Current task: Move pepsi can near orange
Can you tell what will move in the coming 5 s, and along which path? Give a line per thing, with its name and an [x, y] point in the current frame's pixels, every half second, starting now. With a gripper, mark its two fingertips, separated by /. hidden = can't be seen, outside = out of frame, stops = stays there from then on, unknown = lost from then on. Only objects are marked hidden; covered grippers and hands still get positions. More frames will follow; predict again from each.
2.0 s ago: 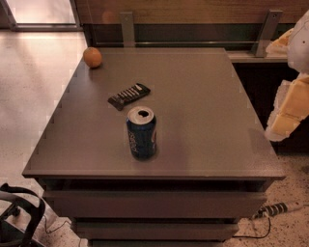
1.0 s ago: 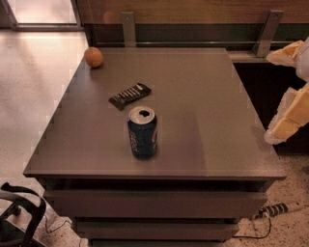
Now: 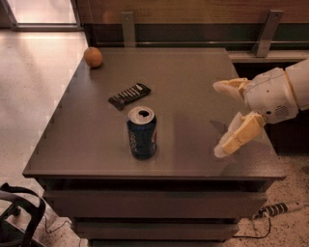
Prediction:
blue pepsi can: [142, 133] [142, 133] [142, 133] [142, 133] [142, 133] [142, 133] [142, 133] [142, 133] [141, 132] [140, 132] [141, 127]
robot gripper: [214, 86]/[217, 153] [194, 91]/[197, 157] [176, 93]/[180, 159] [167, 92]/[169, 159] [162, 95]/[165, 160] [155, 98]/[158, 162] [151, 99]/[154, 165] [142, 107]/[142, 157] [138, 118]/[135, 144] [136, 118]/[134, 143] [138, 113]/[135, 137]

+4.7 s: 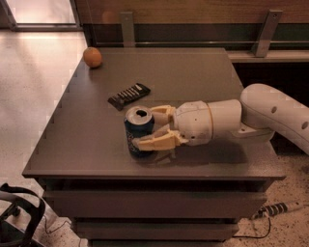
blue pepsi can: [140, 132] [142, 124] [148, 106] [150, 86] [147, 71] [149, 62] [151, 53] [150, 47] [144, 47] [137, 47] [127, 50]
robot gripper: [136, 118]/[133, 143] [139, 110]/[136, 133] [143, 94]/[141, 113] [146, 75]/[144, 91] [142, 59]/[140, 74] [144, 51]/[142, 65] [146, 43]/[143, 56] [145, 38]/[142, 50] [139, 38]/[136, 49] [132, 39]/[129, 50] [122, 42]/[119, 52]

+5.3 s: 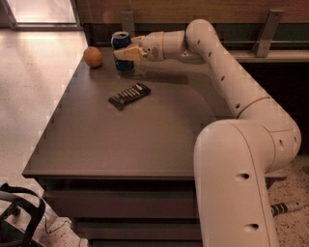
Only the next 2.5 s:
blue pepsi can: [123, 52] [118, 56] [115, 57] [113, 57] [112, 57] [111, 58]
robot gripper: [118, 43]/[115, 54] [113, 47]/[110, 58] [110, 48]/[107, 59] [109, 49]/[105, 59] [108, 46]/[104, 66] [108, 42]/[103, 73]

